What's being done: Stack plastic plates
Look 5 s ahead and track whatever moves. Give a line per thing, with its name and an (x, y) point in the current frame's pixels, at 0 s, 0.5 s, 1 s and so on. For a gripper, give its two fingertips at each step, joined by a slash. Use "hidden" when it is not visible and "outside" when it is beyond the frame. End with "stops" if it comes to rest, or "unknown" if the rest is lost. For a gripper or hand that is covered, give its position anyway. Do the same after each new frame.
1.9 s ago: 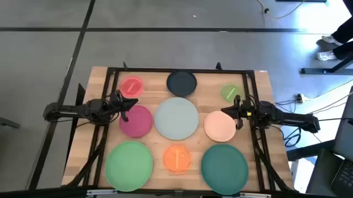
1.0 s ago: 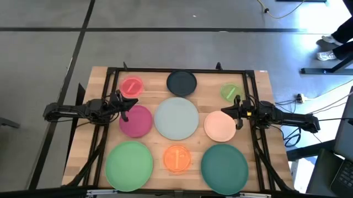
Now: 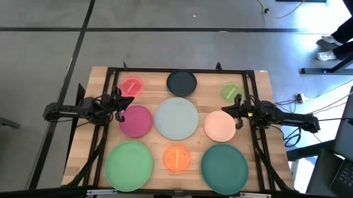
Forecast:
robot's left gripper: (134, 98)/(134, 99) (135, 95)/(135, 96) (148, 94)/(148, 94) (171, 98)/(171, 99) (188, 113)/(188, 113) (201, 127)/(201, 128) (195, 131)/(195, 135) (157, 132)/(157, 139) (145, 140)/(145, 147) (143, 144)/(142, 149) (141, 148)/(141, 149)
robot's right gripper: (222, 109)/(222, 108) (222, 106)/(222, 105) (222, 103)/(222, 103) (218, 104)/(219, 104) (218, 102)/(218, 101) (217, 99)/(217, 99) stops

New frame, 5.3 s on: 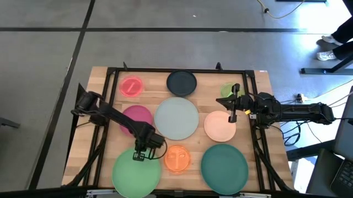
large light green plate: (136, 173) (154, 155) (172, 136) (176, 116) stops
robot's left gripper: (141, 149)/(141, 149) (145, 141)/(145, 142) (162, 119)/(162, 119) (163, 98)/(163, 99) (164, 100)/(165, 101) (164, 100)/(165, 101) (164, 98)/(166, 102) (184, 112)/(184, 115) (196, 128)/(196, 132) (208, 136)/(208, 140) (208, 143)/(209, 147)

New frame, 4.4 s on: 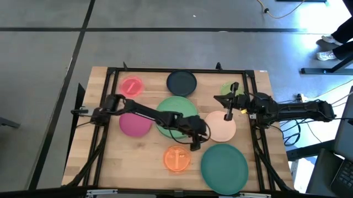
large teal plate: (224, 169) (224, 169) (224, 168) (224, 167) (214, 174) (208, 173) (205, 169) (202, 152) (189, 125) (178, 112) (177, 114)
robot's left gripper: (207, 135)/(207, 140) (208, 142)/(209, 146) (207, 146)/(208, 150) (208, 149)/(208, 152) (209, 150)/(209, 150) (210, 149)/(210, 149) (210, 145)/(210, 145) (204, 127)/(204, 127) (184, 100)/(184, 100) (171, 91)/(171, 91) (169, 95)/(170, 95)
robot's right gripper: (214, 97)/(214, 97) (214, 97)/(214, 97) (213, 98)/(213, 98) (213, 99)/(213, 98) (213, 99)/(213, 98) (213, 99)/(213, 99) (220, 96)/(220, 96) stops

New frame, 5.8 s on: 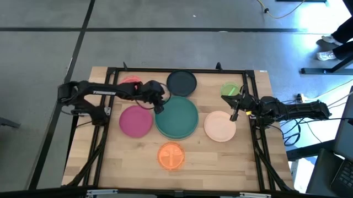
magenta plate: (136, 121) (136, 121) (136, 121) (136, 121) (135, 121) (135, 120) (139, 121) (141, 121) (148, 117) (156, 112) (170, 110)
robot's left gripper: (163, 99)/(165, 102) (155, 120)/(155, 124) (143, 130)/(144, 133) (138, 133)/(140, 136) (139, 134)/(140, 137) (141, 135)/(141, 136) (144, 135)/(144, 135) (146, 134)/(146, 134) (147, 129)/(147, 129) (157, 128)/(157, 128) (168, 126)/(168, 126)

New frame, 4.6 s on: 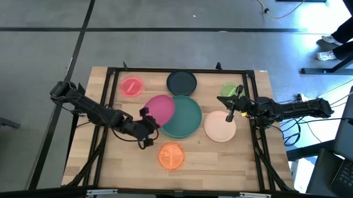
magenta plate: (159, 111) (172, 110) (177, 111) (177, 111) (174, 111) stops
robot's left gripper: (160, 126)/(160, 127) (171, 126)/(171, 127) (177, 126)/(177, 127) (176, 125)/(176, 126) (174, 126)/(174, 127) (174, 124)/(174, 128) (180, 104)/(180, 108) (174, 82)/(175, 85) (165, 72)/(168, 75) (164, 75)/(166, 76) (166, 79)/(169, 80)

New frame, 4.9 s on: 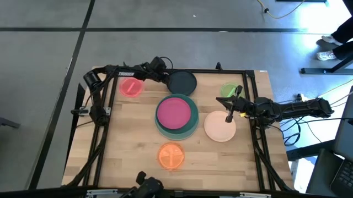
dark navy plate: (181, 83) (181, 83) (182, 84) (183, 84) (184, 81) (181, 91) (173, 113) (174, 116) stops
robot's left gripper: (167, 79)/(169, 80) (168, 82)/(170, 83) (170, 81)/(170, 81) (171, 80)/(172, 80) (174, 74)/(174, 74) (173, 78)/(173, 79) (168, 98)/(168, 99) (168, 100)/(169, 103) (172, 114)/(173, 117) (172, 139)/(172, 143) (172, 139)/(172, 143)
robot's right gripper: (217, 98)/(217, 98) (217, 98)/(217, 98) (217, 98)/(217, 98) (216, 98)/(217, 98) (216, 98)/(217, 98) (216, 98)/(216, 98) (216, 99)/(216, 98) (212, 104)/(212, 104) (207, 113)/(208, 106) (208, 138)/(207, 132) (211, 141)/(211, 134)

